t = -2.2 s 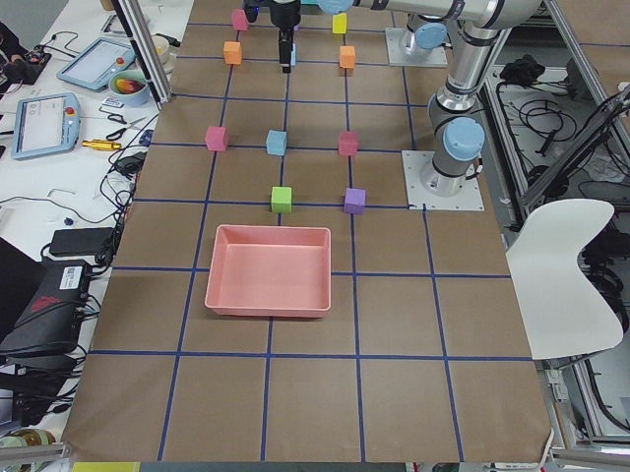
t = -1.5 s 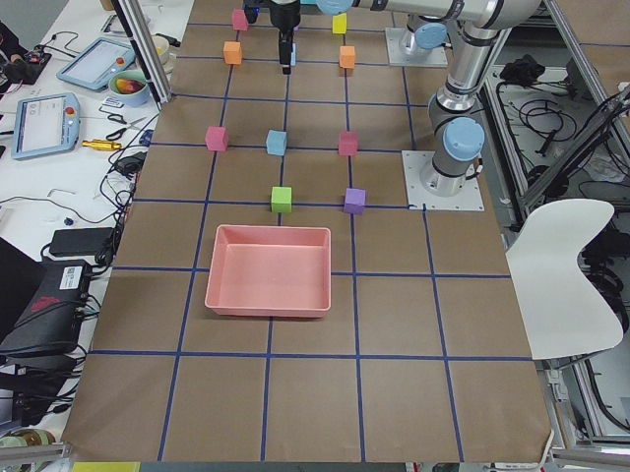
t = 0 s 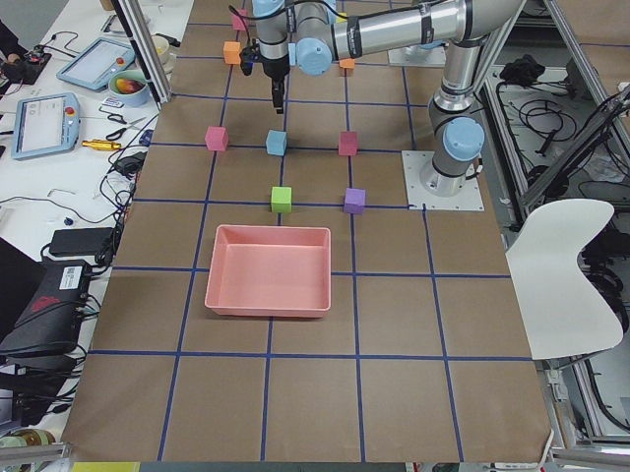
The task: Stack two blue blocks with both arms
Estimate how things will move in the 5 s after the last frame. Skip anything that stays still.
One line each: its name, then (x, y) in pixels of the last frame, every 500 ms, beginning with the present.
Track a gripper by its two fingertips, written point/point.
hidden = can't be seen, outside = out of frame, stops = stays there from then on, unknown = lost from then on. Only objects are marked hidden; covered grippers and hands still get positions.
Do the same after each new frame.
light blue block: (288, 54) (288, 54) (288, 54) (288, 54) (288, 53) (290, 50) (318, 61) hidden hidden hidden (336, 97)
left gripper: (280, 113)/(280, 101) (279, 130)/(279, 118) (279, 146)/(279, 134) (277, 147)/(278, 135) (277, 149)/(278, 137) (277, 150)/(278, 138) (277, 150)/(277, 138) (277, 150)/(277, 138) (277, 149)/(277, 139) (273, 145)/(273, 136) (270, 139)/(270, 131)
right gripper: outside outside (288, 47)/(288, 38) (287, 52)/(287, 44) (286, 56)/(286, 49) (289, 53)/(289, 46) (317, 64)/(317, 57) (324, 77)/(324, 70) (330, 89)/(330, 82) (332, 94)/(332, 87) (333, 97)/(333, 89)

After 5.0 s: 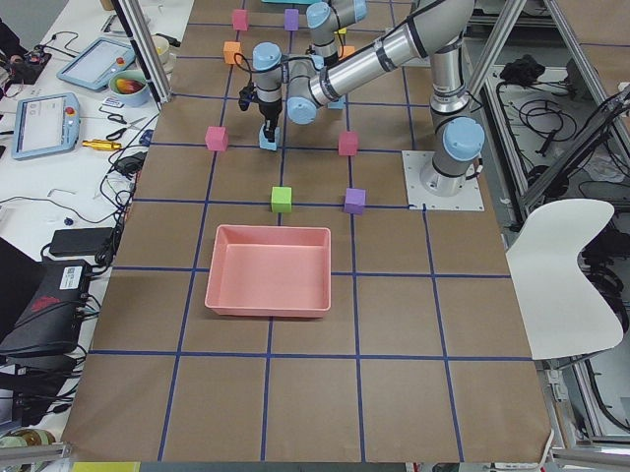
light blue block: (269, 138) (274, 124) (289, 111) (308, 97) (325, 85) (329, 85) (332, 85) stops
left gripper: (270, 141)/(270, 133) (276, 128)/(276, 120) (291, 114)/(291, 107) (310, 101)/(310, 93) (327, 89)/(327, 81) (329, 88)/(329, 80) (332, 87)/(332, 79) (332, 86)/(332, 77) (317, 81)/(317, 72) (303, 76)/(303, 67) (289, 72)/(289, 62)
right gripper: (334, 99)/(334, 91) (329, 79)/(329, 70) outside outside outside outside outside outside outside outside outside

